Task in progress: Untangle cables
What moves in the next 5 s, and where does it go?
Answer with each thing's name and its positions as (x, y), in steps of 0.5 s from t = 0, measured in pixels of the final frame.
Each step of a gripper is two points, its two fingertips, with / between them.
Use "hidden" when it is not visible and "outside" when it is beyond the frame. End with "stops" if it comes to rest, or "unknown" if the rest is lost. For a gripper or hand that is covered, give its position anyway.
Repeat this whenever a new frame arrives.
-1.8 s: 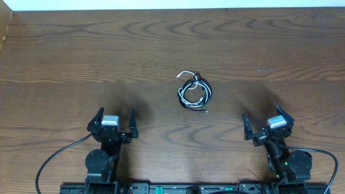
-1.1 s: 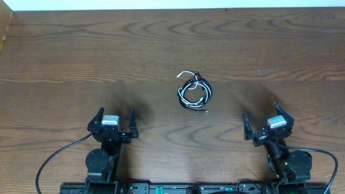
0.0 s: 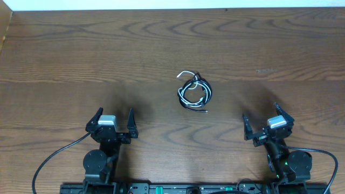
robot's left gripper: (102, 109)/(131, 110) (102, 109)/(131, 110) (101, 108)/(130, 109) (100, 101)/(130, 102) (109, 85)/(138, 88) (142, 67)/(168, 75) (172, 69)/(189, 78) (182, 79)/(193, 87) (184, 81)/(190, 85) (188, 87)/(193, 91) (180, 85)/(181, 85)
robot's right gripper: (243, 114)/(273, 105) (243, 114)/(273, 105) (241, 116)/(269, 105) (241, 117)/(269, 105) (244, 103)/(273, 90) (236, 89)/(261, 76) (232, 89)/(252, 78) (232, 89)/(249, 81) (232, 89)/(249, 82) (230, 89)/(247, 82) (233, 80)/(249, 77)

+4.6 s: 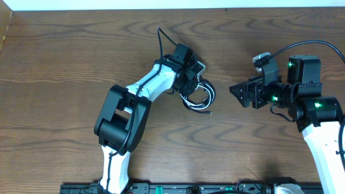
white cable: (196, 94) (197, 87) (197, 81) (197, 76) (191, 80) (189, 80) (188, 79) (178, 79) (163, 80) (168, 80) (193, 80)
long black cable: (199, 95) (199, 89) (198, 82) (197, 77) (192, 81) (189, 81) (189, 80) (179, 80) (164, 81) (168, 81) (195, 82)
short black cable: (199, 93) (199, 86) (199, 79) (198, 74) (193, 78) (190, 78) (190, 76) (179, 77) (163, 78) (168, 77) (197, 71)
robot's left gripper: (189, 88)/(192, 90) (180, 75)/(181, 75) (183, 65)/(184, 65) (192, 71)/(193, 71) (191, 78)/(192, 78) (187, 75)/(188, 75) (192, 77)/(193, 76) (192, 75)/(192, 75) (160, 70)/(160, 70) (175, 67)/(176, 67) (202, 75)/(202, 75)
robot's right gripper: (230, 88)/(247, 81) (233, 77)/(248, 76) (228, 75)/(238, 77) (207, 76)/(217, 76) (220, 82)/(226, 83) (202, 79)/(207, 78) (192, 98)/(193, 92) (188, 97)/(188, 97) (224, 82)/(224, 82) (207, 85)/(214, 81) (195, 99)/(197, 92)

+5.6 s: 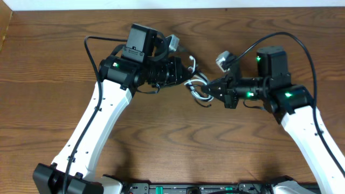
white cable: (198, 86) (183, 88) (181, 86) (195, 84) (199, 90) (198, 93) (198, 90) (195, 97) (189, 105) (190, 109) (194, 117)
long black cable: (199, 87) (182, 88) (180, 86) (193, 84) (198, 87) (197, 88) (197, 86) (193, 95) (188, 103) (189, 108) (192, 116)
short black cable: (194, 75) (187, 80) (185, 78) (200, 81) (205, 87) (205, 88) (205, 85) (201, 93) (194, 102) (195, 106) (199, 115)
robot's left gripper: (189, 76)/(189, 76) (183, 82)/(184, 82) (181, 80)/(182, 80) (196, 82)/(197, 82) (197, 88)/(198, 89) (199, 84)/(199, 85) (200, 81)/(201, 81) (193, 84)/(194, 85) (192, 98)/(201, 100) (193, 100)/(202, 103) (209, 106)/(218, 110)
robot's right gripper: (203, 88)/(203, 88) (210, 85)/(210, 85) (195, 91)/(203, 86) (207, 79)/(214, 77) (227, 67)/(235, 67) (216, 82)/(222, 82) (209, 81)/(214, 81) (224, 79)/(231, 81) (230, 79)/(240, 82) (232, 78)/(243, 83) (245, 83)/(256, 89)

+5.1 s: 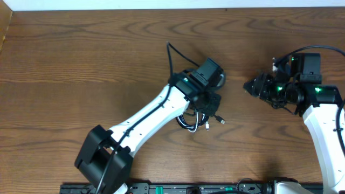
white cable: (194, 119) (193, 119) (193, 120) (194, 119) (195, 110) (198, 87) (200, 90) (200, 91) (197, 87) (207, 83) (221, 94)
long black cable: (192, 117) (192, 118) (192, 118) (192, 117) (192, 108) (197, 87) (199, 88) (200, 90) (197, 91) (214, 91) (224, 98)
short black cable: (199, 116) (199, 116) (200, 116) (200, 116) (200, 107) (204, 85) (205, 87) (205, 89) (202, 89) (220, 89) (228, 92)
robot's left gripper: (206, 107)/(215, 110) (197, 112)/(206, 118) (198, 123)/(206, 129) (201, 126)/(207, 129) (204, 110)/(205, 111) (205, 92)/(206, 93) (206, 90)/(207, 91) (207, 89)/(208, 89) (177, 78)/(178, 78) (154, 79)/(155, 79) (152, 70)/(163, 72)
robot's right gripper: (244, 86)/(255, 92) (242, 90)/(254, 95) (242, 90)/(254, 95) (242, 91)/(253, 96) (237, 89)/(247, 93) (215, 81)/(223, 83) (208, 84)/(216, 87) (209, 89)/(212, 90) (223, 96)/(223, 96) (239, 90)/(239, 90) (236, 84)/(236, 84)

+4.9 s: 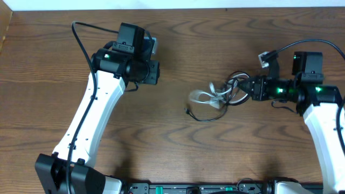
white cable: (221, 94) (218, 96) (227, 100) (226, 101) (224, 101) (227, 100) (230, 98) (226, 86) (223, 84) (225, 84) (218, 62)
long black cable: (224, 98) (226, 97) (225, 101) (223, 100) (220, 98) (222, 99) (225, 100) (224, 91) (219, 91) (221, 94) (222, 87)
short black cable: (229, 92) (224, 94) (220, 98) (217, 98) (215, 97) (216, 98) (219, 99) (221, 88) (218, 90) stops
robot's left gripper: (149, 73)/(159, 74) (181, 58)/(192, 65) (207, 77)/(212, 89) (217, 71)/(223, 87) (219, 61)/(229, 79) (215, 45)/(219, 47) (206, 46)/(212, 48) (210, 60)/(224, 79) (221, 46)/(232, 70) (222, 35)/(239, 56) (194, 20)/(222, 26)
robot's right gripper: (238, 84)/(238, 84) (231, 89)/(231, 89) (230, 89)/(230, 89) (227, 87)/(227, 87) (226, 86)/(226, 86) (225, 87)/(225, 87) (228, 84)/(228, 84) (227, 77)/(227, 77) (223, 79)/(223, 79) (223, 81)/(223, 81) (221, 84)/(221, 84)

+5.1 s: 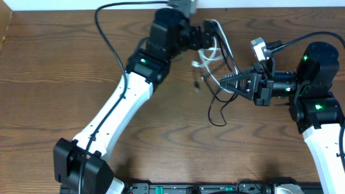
white cable: (216, 57) (202, 77) (212, 80) (227, 80) (224, 74) (218, 68) (221, 69) (235, 88) stops
long black cable: (223, 85) (217, 96) (216, 90) (216, 80) (214, 77) (212, 76) (213, 76) (215, 83) (218, 88) (222, 89) (222, 89)
short black cable: (217, 89) (214, 108) (217, 104) (223, 95) (222, 83) (218, 71) (218, 70) (219, 89) (215, 90) stops
robot's left gripper: (185, 18)/(213, 21) (152, 21)/(179, 18) (141, 27)/(168, 25) (131, 50)/(159, 54) (121, 56)/(147, 66) (145, 78)/(166, 92) (143, 78)/(164, 92) (150, 75)/(172, 88) (163, 74)/(182, 86) (201, 76)/(218, 89) (228, 81)/(243, 89)
robot's right gripper: (221, 84)/(221, 84) (226, 102)/(226, 102) (251, 101)/(251, 101) (246, 68)/(246, 68) (249, 83)/(249, 83) (210, 40)/(210, 40) (239, 49)/(239, 49) (208, 71)/(222, 77) (237, 75)/(263, 86) (270, 73)/(297, 87) (271, 74)/(297, 87)

